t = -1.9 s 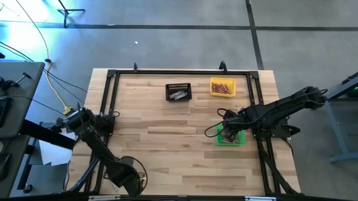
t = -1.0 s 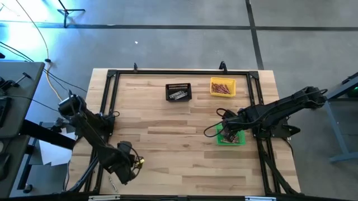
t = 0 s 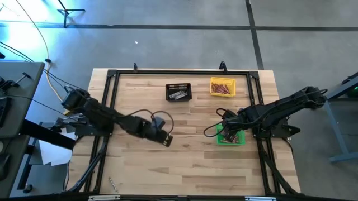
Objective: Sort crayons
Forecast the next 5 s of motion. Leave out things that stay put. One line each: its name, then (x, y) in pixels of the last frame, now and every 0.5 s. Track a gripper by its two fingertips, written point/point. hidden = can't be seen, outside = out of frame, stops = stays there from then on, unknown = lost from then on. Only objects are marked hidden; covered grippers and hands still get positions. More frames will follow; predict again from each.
robot's left gripper: (165, 136)/(167, 137) (167, 126)/(169, 127) (166, 118)/(168, 119) (151, 116)/(154, 117) (136, 139)/(139, 139) (120, 173)/(123, 173) (115, 186)/(118, 187) (110, 187)/(113, 188) (108, 190)/(112, 191) (111, 187)/(114, 188) (119, 181)/(122, 182)

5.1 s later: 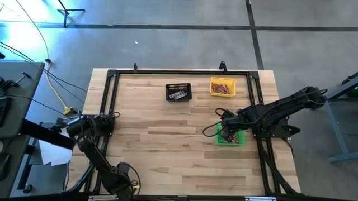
robot's left gripper: (120, 180)/(123, 181) (125, 172)/(127, 173) (129, 167)/(132, 168) (128, 157)/(128, 160) (130, 151)/(130, 154) (134, 145)/(134, 149) (139, 134)/(139, 137) (142, 130)/(142, 132) (142, 128)/(142, 130) (142, 127)/(142, 128) (145, 130)/(145, 130)

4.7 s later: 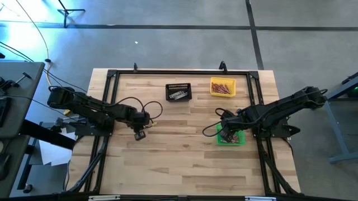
robot's left gripper: (142, 128)/(142, 128) (152, 128)/(152, 128) (176, 94)/(176, 94) (184, 89)/(184, 89) (184, 89)/(185, 91) (184, 83)/(185, 86) (157, 82)/(158, 85) (141, 98)/(142, 100) (137, 104)/(138, 106) (139, 109)/(139, 111) (146, 114)/(146, 116)
robot's right gripper: (225, 130)/(227, 127) (225, 130)/(227, 127) (225, 128)/(226, 124) (226, 127)/(226, 123) (222, 123)/(223, 119) (218, 118)/(220, 116) (217, 120)/(219, 118) (215, 109)/(216, 106) (231, 96)/(232, 93) (243, 93)/(244, 90) (250, 93)/(251, 90)

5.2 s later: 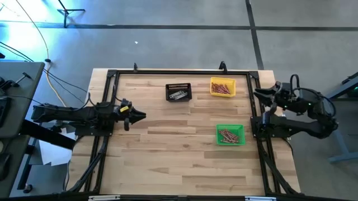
robot's right gripper: (253, 93)/(254, 90) (246, 96)/(247, 94) (229, 102)/(229, 100) (227, 103)/(226, 101) (225, 105)/(225, 103) (225, 105)/(225, 103) (225, 106)/(225, 104) (225, 109)/(225, 107) stops

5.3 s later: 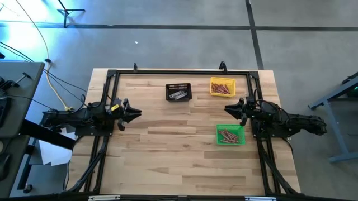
robot's left gripper: (142, 113)/(141, 115) (141, 105)/(141, 107) stops

